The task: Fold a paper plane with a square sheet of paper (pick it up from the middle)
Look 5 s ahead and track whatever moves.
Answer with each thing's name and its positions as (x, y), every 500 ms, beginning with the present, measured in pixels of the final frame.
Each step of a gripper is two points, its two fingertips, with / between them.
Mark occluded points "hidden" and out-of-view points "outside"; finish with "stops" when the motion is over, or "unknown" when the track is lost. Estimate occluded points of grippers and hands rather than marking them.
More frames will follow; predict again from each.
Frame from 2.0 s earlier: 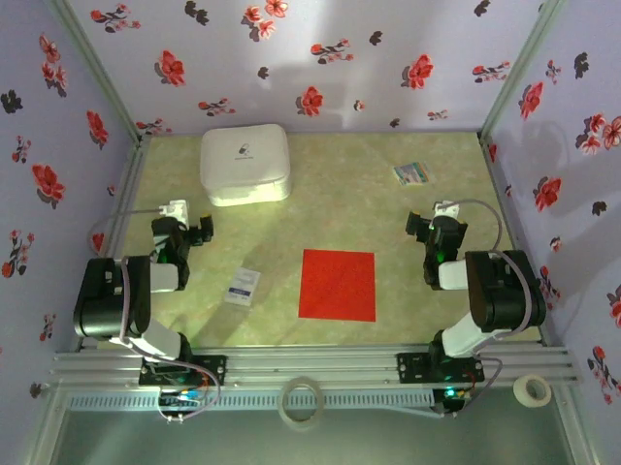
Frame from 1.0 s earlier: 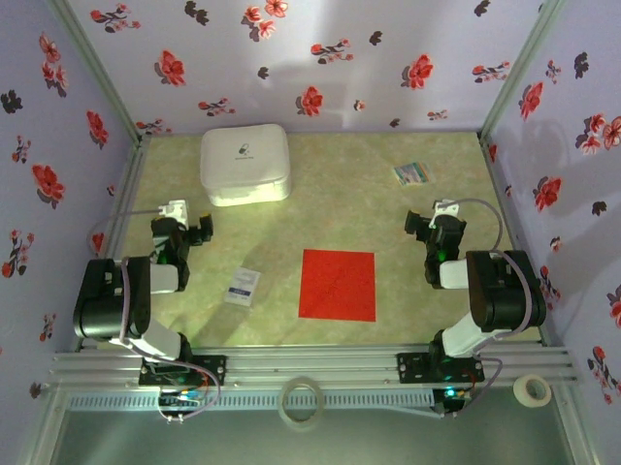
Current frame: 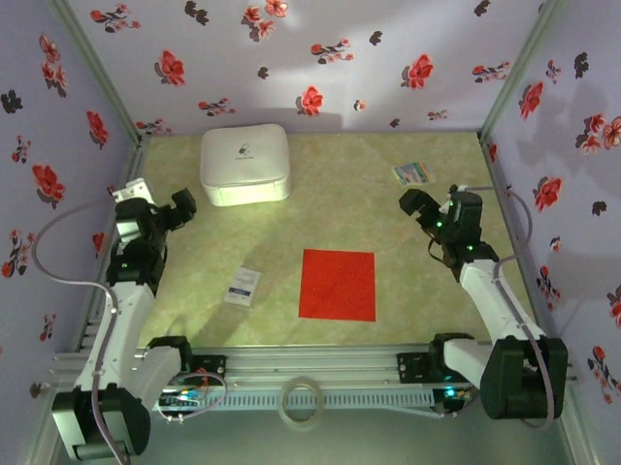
red square paper sheet: (337, 285) (335, 283) (334, 281) (332, 279) (329, 276) stops
robot's left gripper: (147, 206)/(182, 192) (170, 218)/(200, 205) (191, 218)/(217, 207) (213, 226)/(239, 217) (218, 228)/(249, 222) (232, 233)/(260, 228) (264, 248)/(289, 247) (296, 242)/(320, 242) (308, 255)/(332, 256) (312, 262)/(338, 263) (315, 264)/(342, 264)
robot's right gripper: (406, 197)/(427, 216) (356, 238)/(375, 252) (342, 263)/(360, 273) (337, 259)/(354, 269) (346, 243)/(366, 254) (366, 257)/(387, 271) (376, 253)/(396, 269) (380, 254)/(402, 270) (389, 259)/(411, 278) (395, 262)/(419, 285) (395, 264)/(418, 288)

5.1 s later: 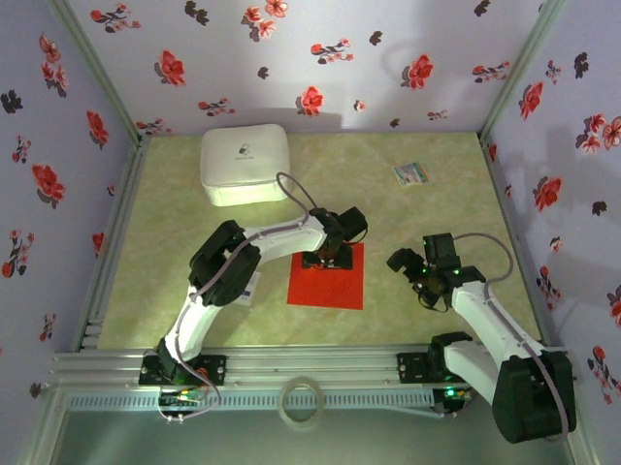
red square paper sheet: (326, 273) (326, 273) (326, 273) (326, 274) (326, 274) (326, 275) (328, 275) (327, 274) (327, 271) (333, 266) (343, 264)
robot's left gripper: (314, 265)/(341, 265) (314, 266)/(341, 267) (315, 265)/(341, 267) (315, 265)/(342, 267) (314, 264)/(342, 267) (311, 264)/(343, 268) (311, 269)/(343, 274) (314, 269)/(341, 273) (321, 269)/(333, 271) (326, 254)/(334, 252) (340, 263)/(345, 259)
robot's right gripper: (395, 264)/(418, 288) (393, 266)/(416, 290) (393, 266)/(416, 290) (392, 266)/(415, 290) (391, 266)/(413, 291) (390, 265)/(412, 289) (389, 266)/(411, 290) (388, 266)/(411, 291) (389, 261)/(410, 285) (389, 248)/(408, 272) (382, 239)/(398, 260)

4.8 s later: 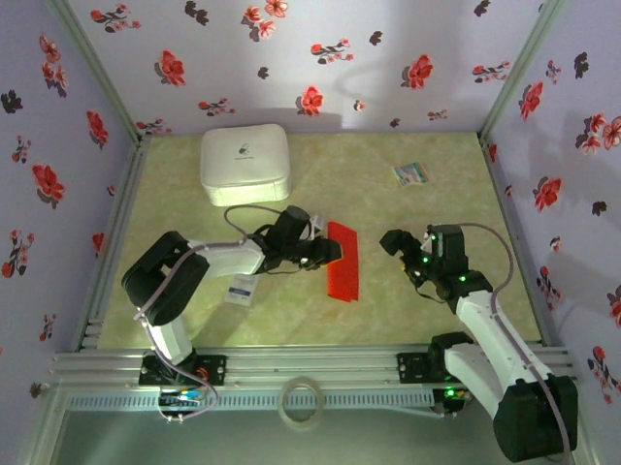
red square paper sheet: (343, 262) (343, 267) (342, 270) (341, 273) (336, 275) (328, 274) (327, 273) (328, 275) (328, 276) (322, 275) (318, 275)
robot's left gripper: (337, 259)/(343, 256) (338, 265)/(345, 262) (331, 274)/(339, 271) (329, 273)/(343, 270) (320, 273)/(336, 271) (311, 270)/(325, 269) (312, 271)/(324, 268) (323, 278)/(334, 274) (314, 277)/(330, 272) (300, 276)/(320, 272) (300, 275)/(318, 272)
robot's right gripper: (383, 241)/(400, 262) (379, 240)/(394, 260) (374, 246)/(389, 265) (372, 250)/(387, 268) (370, 252)/(386, 270) (363, 260)/(380, 277) (362, 260)/(380, 277) (362, 261)/(379, 278) (361, 261)/(378, 278) (351, 262)/(365, 274) (334, 268)/(339, 272)

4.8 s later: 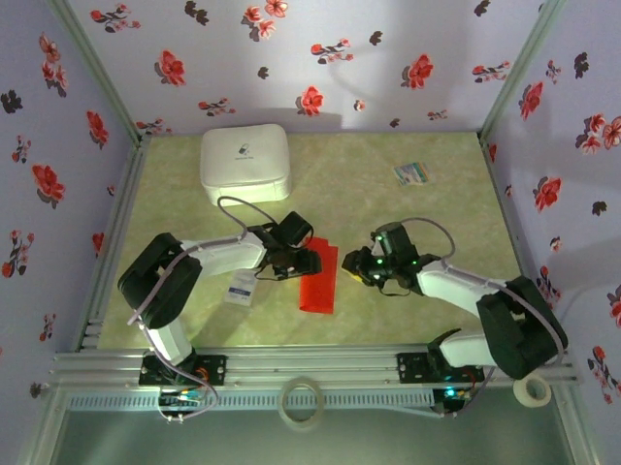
robot's right gripper: (343, 266)/(349, 272) (334, 269)/(336, 271) (329, 274)/(329, 274) (336, 277)/(336, 278) (337, 278)/(338, 278) (330, 272)/(330, 272) (330, 278)/(330, 278) (329, 277)/(331, 278) (348, 243)/(355, 245) (362, 261)/(369, 265) (362, 259)/(369, 263)

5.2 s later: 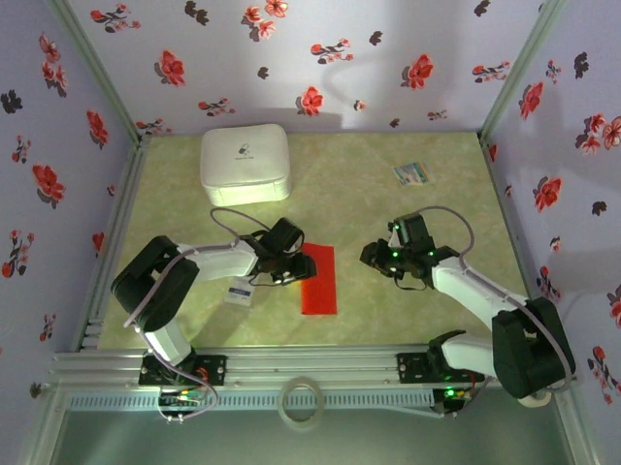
robot's right gripper: (363, 257)/(370, 262) (362, 258)/(369, 262) (362, 256)/(369, 261) (360, 257)/(367, 262) (359, 257)/(367, 262) (355, 261)/(363, 266) (352, 263)/(359, 267) (352, 262)/(359, 267) (346, 264)/(351, 267) stops

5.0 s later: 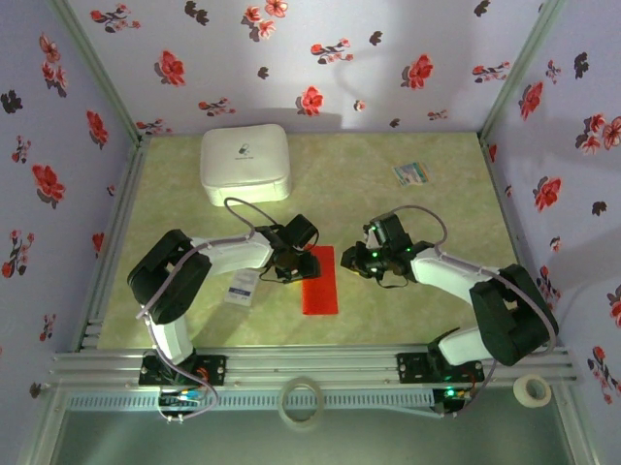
robot's right gripper: (342, 263)/(347, 266) (342, 264)/(347, 267) (343, 264)/(348, 267) (343, 263)/(348, 266) (344, 263)/(348, 266) (344, 263)/(348, 266) (344, 263)/(348, 266) (344, 263)/(348, 266) (342, 264)/(346, 266) (332, 272)/(332, 272) (326, 276)/(326, 277)

